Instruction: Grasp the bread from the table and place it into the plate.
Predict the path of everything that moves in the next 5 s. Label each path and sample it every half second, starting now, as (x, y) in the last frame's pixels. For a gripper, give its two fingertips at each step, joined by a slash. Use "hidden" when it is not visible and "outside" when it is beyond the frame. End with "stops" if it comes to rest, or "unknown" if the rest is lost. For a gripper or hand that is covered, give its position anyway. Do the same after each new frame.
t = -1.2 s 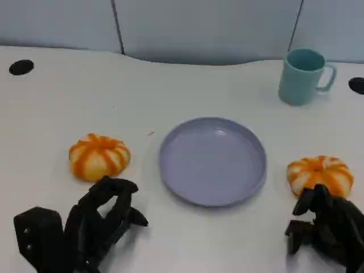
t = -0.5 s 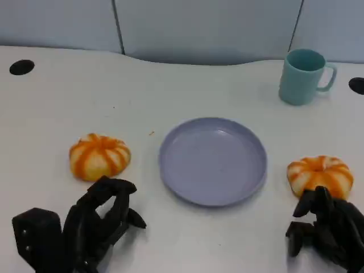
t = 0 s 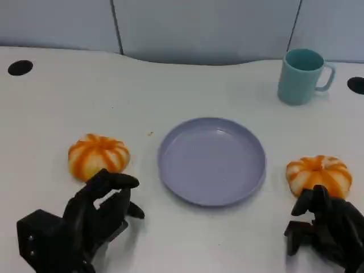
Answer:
orange striped bread roll: (100, 158) (100, 158) (100, 158) (100, 158) (100, 158) (100, 157) (101, 156) (120, 143) (152, 122) (183, 101) (209, 130)
left gripper: (143, 216)/(138, 183) (133, 191)/(133, 135) (106, 191)/(120, 122) (96, 177)/(120, 113) (98, 178)/(119, 121) (101, 176)/(123, 131) (104, 175)/(126, 141) (126, 161)/(144, 132) (161, 139)/(173, 111) (195, 118)/(201, 90) (209, 149)/(229, 127)
right gripper: (291, 254)/(293, 214) (287, 253)/(290, 213) (286, 253)/(289, 213) (283, 253)/(287, 213) (284, 255)/(287, 216) (287, 261)/(291, 221) (290, 266)/(294, 226) (291, 267)/(295, 226) (291, 265)/(295, 225) (290, 263)/(295, 223) (289, 262)/(293, 222)

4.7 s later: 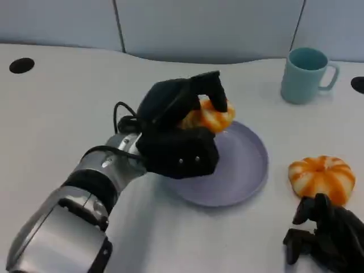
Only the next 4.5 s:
orange striped bread roll: (205, 117) (212, 138) (213, 149) (217, 169) stops
left gripper: (210, 135)/(224, 110) (208, 159)/(232, 138) (210, 167)/(233, 144) (208, 173)/(244, 126) (206, 165)/(226, 98) (188, 157)/(187, 105) (157, 183)/(143, 147) (138, 223)/(125, 188) (140, 229)/(126, 195) (143, 224)/(129, 190)
right gripper: (290, 263)/(295, 223) (288, 262)/(292, 222) (287, 262)/(290, 222) (287, 262)/(291, 222) (286, 262)/(289, 222) (285, 259)/(289, 220) (283, 256)/(287, 217) (280, 254)/(284, 216) (280, 254)/(285, 214) (286, 250)/(290, 212)

